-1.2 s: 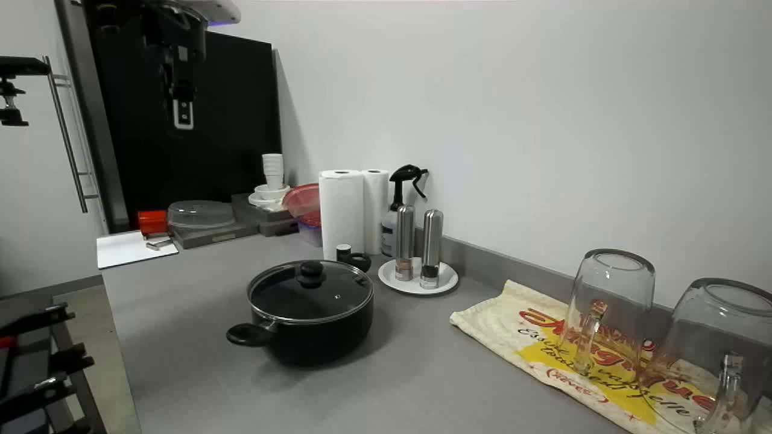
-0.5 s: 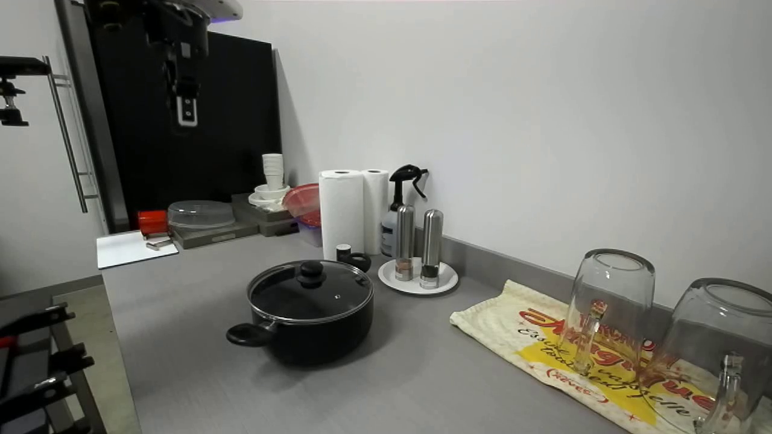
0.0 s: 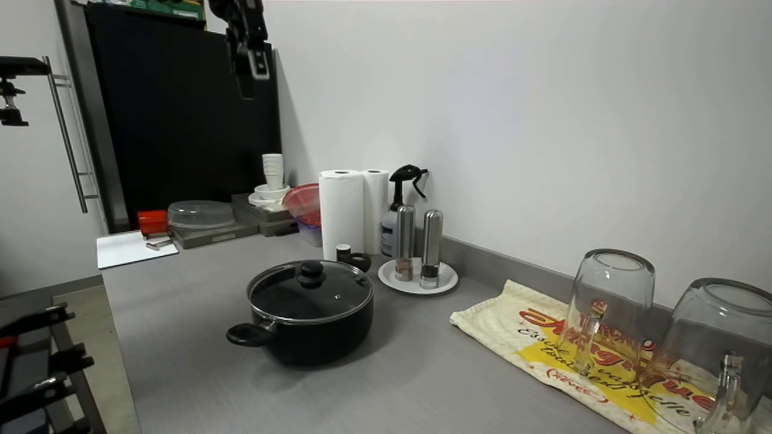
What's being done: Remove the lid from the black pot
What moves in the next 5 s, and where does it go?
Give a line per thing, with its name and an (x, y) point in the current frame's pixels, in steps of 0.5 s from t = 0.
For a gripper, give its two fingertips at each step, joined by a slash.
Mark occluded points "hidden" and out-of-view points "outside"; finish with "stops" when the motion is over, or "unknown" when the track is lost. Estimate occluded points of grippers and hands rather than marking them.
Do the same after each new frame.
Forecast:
gripper: (266, 79)/(254, 98) (318, 143)/(300, 150) (316, 208)/(299, 203) (316, 237)/(299, 229) (315, 255)/(297, 246) (314, 263)/(297, 253) (317, 264)/(299, 255) (319, 267)/(301, 258) (315, 276)/(299, 267) (310, 276)/(301, 271) (316, 266)/(307, 262)

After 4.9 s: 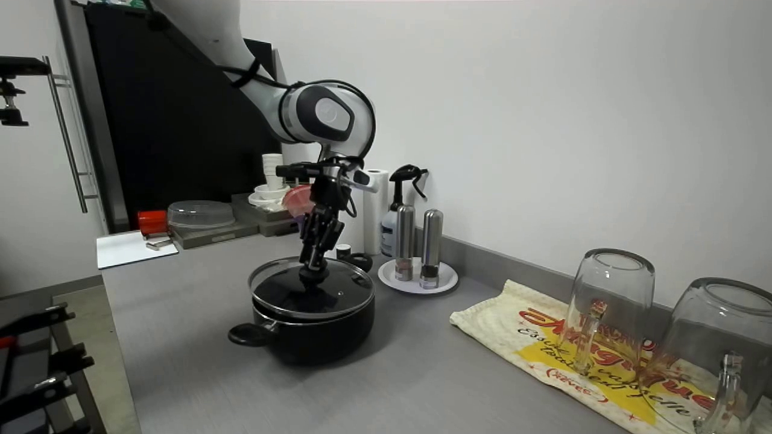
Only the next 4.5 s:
glass lid with black knob: (311, 286) (324, 229) (298, 193) (264, 196) (258, 219) (264, 238) (270, 257) (270, 263) (270, 269) (270, 274)
gripper: (314, 271)/(304, 266) (332, 209)/(322, 207) (304, 173)/(292, 175) (268, 179)/(255, 183) (263, 206)/(251, 209) (268, 244)/(258, 244) (273, 247)/(265, 246) (273, 255)/(266, 253) (271, 263)/(264, 261) (272, 262)/(263, 260)

